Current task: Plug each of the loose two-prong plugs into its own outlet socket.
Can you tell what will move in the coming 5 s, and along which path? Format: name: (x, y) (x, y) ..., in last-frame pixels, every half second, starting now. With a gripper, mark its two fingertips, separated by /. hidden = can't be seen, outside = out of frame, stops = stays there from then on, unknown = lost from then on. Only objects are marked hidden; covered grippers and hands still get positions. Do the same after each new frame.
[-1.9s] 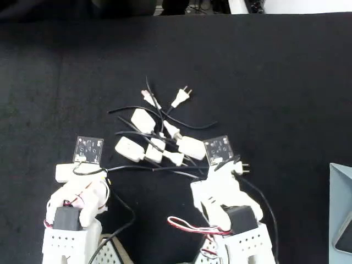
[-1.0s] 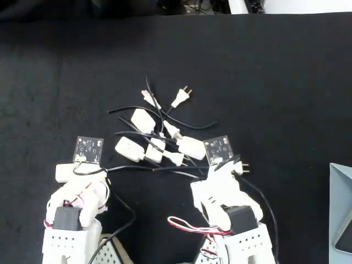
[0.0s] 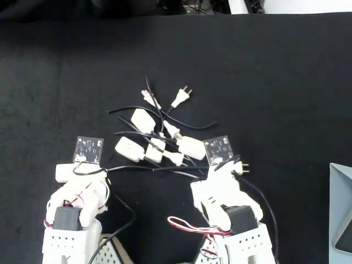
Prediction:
white two-prong plug with black cord: (234, 168) (234, 168) hidden hidden hidden hidden hidden hidden hidden hidden (217, 165)
left gripper: (93, 172)/(89, 172) (93, 172)/(89, 172) (85, 171)/(81, 171) (78, 170)/(74, 170) stops
right gripper: (210, 167)/(215, 166) (212, 167)/(217, 166) (217, 157)/(221, 156) (202, 143)/(207, 141) (190, 147)/(195, 143) (198, 161)/(206, 153) (204, 165)/(211, 156) (203, 158)/(212, 148) (201, 152)/(213, 142) (201, 157)/(214, 145) (202, 161)/(216, 149)

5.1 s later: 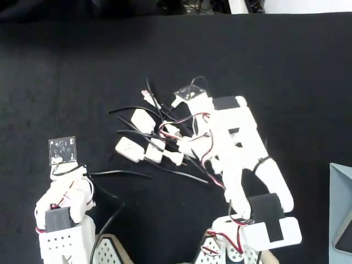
white two-prong plug with black cord: (217, 165) (218, 166) (219, 167) (219, 167) (219, 167) (218, 166) (219, 164) (219, 163) (220, 162) (226, 155) (211, 151)
left gripper: (76, 170)/(71, 170) (76, 170)/(71, 170) (76, 170)/(71, 170) (76, 170)/(71, 170) (76, 170)/(71, 170) (76, 170)/(71, 170) (76, 170)/(71, 170) (76, 170)/(71, 170) (75, 170)/(70, 170) (69, 166)/(65, 167) (63, 135)/(59, 136)
right gripper: (202, 162)/(217, 150) (206, 164)/(220, 153) (211, 166)/(223, 157) (211, 166)/(224, 156) (206, 169)/(220, 158) (209, 169)/(222, 160) (212, 166)/(224, 159) (213, 165)/(224, 159) (216, 164)/(226, 158) (221, 156)/(232, 151) (205, 151)/(216, 146)

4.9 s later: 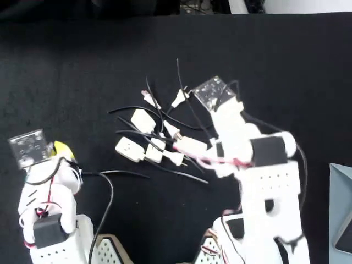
white two-prong plug with black cord: (219, 153) (181, 145) (158, 155) (158, 161) (160, 160) (176, 154) stops
white outlet socket with black cord: (64, 172) hidden (64, 172) (64, 172) (64, 172) (64, 172) (64, 172) (64, 172) (65, 168) (65, 165) (65, 162)
left gripper: (56, 141)/(52, 143) (92, 109)/(89, 110) (127, 120)/(124, 117) (151, 132)/(149, 129) (135, 125)/(131, 124) (70, 141)/(64, 137) (69, 172)/(49, 153) (76, 182)/(59, 160) (77, 177)/(60, 158) (78, 173)/(61, 155) (79, 168)/(62, 153)
right gripper: (213, 152)/(223, 147) (174, 147)/(185, 142) (152, 158)/(162, 151) (151, 163)/(161, 155) (153, 162)/(163, 154) (169, 157)/(181, 151) stops

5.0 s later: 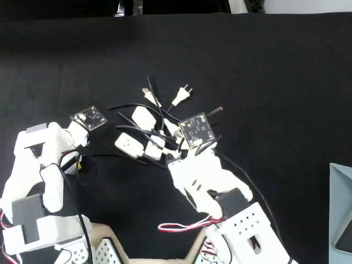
white outlet socket with black cord: (65, 162) (68, 157) (84, 143) (88, 155) (85, 156) (88, 158) (101, 169) (109, 175) (109, 175) (105, 174) (101, 163)
left gripper: (79, 168)/(62, 153) (76, 166)/(63, 150) (92, 152)/(79, 137) (110, 158)/(83, 144) (98, 143)/(65, 134) (76, 137)/(47, 132) (93, 155)/(67, 146) (99, 166)/(72, 157) (115, 175)/(86, 166) (117, 177)/(94, 169) (112, 161)/(95, 153)

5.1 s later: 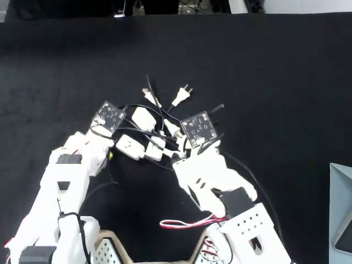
white two-prong plug with black cord: (182, 155) (182, 155) (179, 154) (164, 152) hidden hidden hidden hidden hidden hidden hidden
white outlet socket with black cord: (101, 161) (107, 149) (104, 148) (104, 148) hidden hidden hidden hidden hidden hidden hidden
left gripper: (112, 157)/(95, 149) (116, 153)/(98, 142) (105, 151)/(81, 138) (72, 138)/(43, 135) (58, 145)/(32, 150) (55, 151)/(30, 158) (56, 152)/(31, 160) stops
right gripper: (175, 157)/(188, 152) (175, 157)/(188, 152) (172, 157)/(184, 151) (152, 155)/(163, 148) (119, 151)/(127, 142) (104, 151)/(111, 141) (103, 155)/(109, 145) (102, 154)/(108, 144) (103, 154)/(109, 144) (104, 155)/(110, 144) (106, 155)/(112, 144)

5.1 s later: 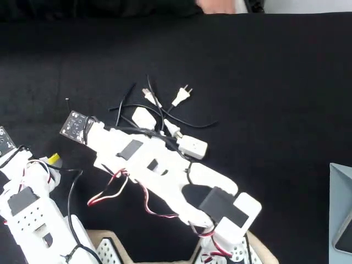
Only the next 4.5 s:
white two-prong plug with black cord: hidden hidden hidden (104, 150) (104, 149) (103, 141) (96, 119) (88, 97) (99, 89) (110, 81)
white outlet socket with black cord: hidden hidden hidden (107, 148) (107, 148) (107, 143) (98, 119) (90, 96) (102, 89) (115, 83)
left gripper: (57, 154)/(32, 161) (57, 154)/(32, 161) (69, 157)/(43, 159) (92, 161)/(64, 157) (119, 161)/(91, 153) (118, 149)/(93, 142) (109, 126)/(88, 120) (100, 103)/(83, 98) (113, 95)/(94, 89) (126, 86)/(106, 79)
right gripper: (107, 155)/(112, 144) (105, 156)/(112, 142) (111, 156)/(119, 139) (138, 151)/(151, 135) (212, 140)/(234, 135) (212, 142)/(234, 138) stops

